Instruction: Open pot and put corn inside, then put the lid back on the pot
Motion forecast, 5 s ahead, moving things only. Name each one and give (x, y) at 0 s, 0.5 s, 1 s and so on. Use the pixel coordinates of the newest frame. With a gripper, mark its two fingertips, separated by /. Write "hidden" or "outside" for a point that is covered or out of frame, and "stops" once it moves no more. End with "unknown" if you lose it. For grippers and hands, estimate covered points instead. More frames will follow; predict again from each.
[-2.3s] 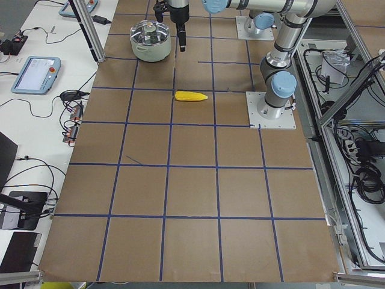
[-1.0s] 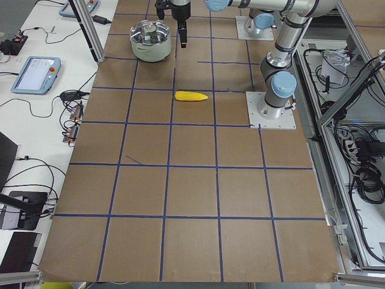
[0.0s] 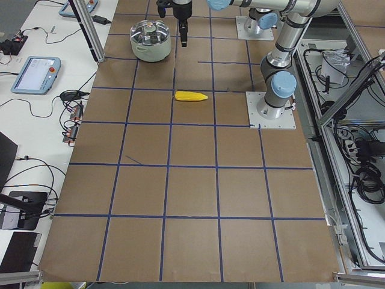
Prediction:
glass pot lid: (150, 32) (150, 32) (150, 32) (150, 32) (150, 32) (150, 32) (149, 32) (149, 20) (149, 7) hidden hidden
robot's left gripper: (184, 47)/(184, 34) (184, 47)/(184, 34) (184, 47)/(183, 34) (184, 47)/(183, 34) (184, 47)/(183, 34) (184, 48)/(183, 35) (184, 46)/(183, 33) (185, 47)/(184, 34) (186, 73)/(185, 59) (190, 97)/(190, 84) (185, 102)/(186, 90)
robot's right gripper: (162, 4)/outside (153, 21)/(154, 13) (151, 30)/(151, 21) (151, 31)/(151, 24) (149, 32)/(149, 25) (148, 32)/(149, 26) (148, 31)/(148, 26) (147, 21)/(146, 16) outside outside outside

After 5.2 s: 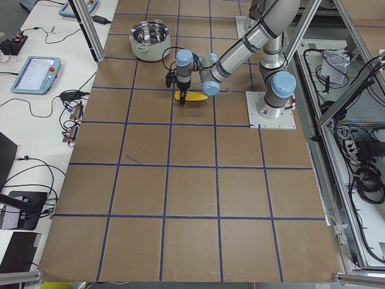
yellow corn cob: (191, 96) (191, 95) (185, 79) (179, 61) (169, 44) (159, 33) (154, 31) (150, 30) (149, 33) (149, 37) (149, 40)
robot's left gripper: (183, 104)/(184, 93) (183, 103)/(184, 96) (183, 94)/(184, 92) (174, 75)/(174, 74) (162, 51)/(162, 50) (150, 40)/(150, 38) (144, 36)/(144, 34) (142, 37)/(142, 35) (142, 39)/(143, 31) (142, 37)/(143, 26) (155, 45)/(156, 33)

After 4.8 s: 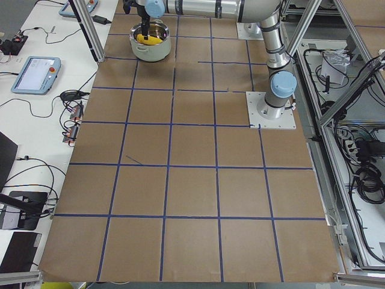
glass pot lid: hidden hidden (162, 17) (156, 22) (149, 27) (149, 29) stops
robot's left gripper: (146, 40)/(148, 28) (172, 51)/(173, 39) (185, 44)/(185, 32) stops
robot's right gripper: outside (175, 4)/outside (162, 16)/(162, 11) (154, 24)/(153, 19) (148, 26)/(147, 21) (148, 30)/(147, 25) (149, 32)/(148, 27) (149, 31)/(148, 26) (149, 31)/(148, 26) (148, 31)/(147, 26) (148, 29)/(147, 21)

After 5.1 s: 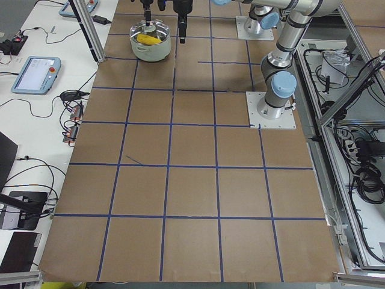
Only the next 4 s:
robot's right gripper: (148, 27)/(147, 19) (153, 3)/outside outside outside outside stops

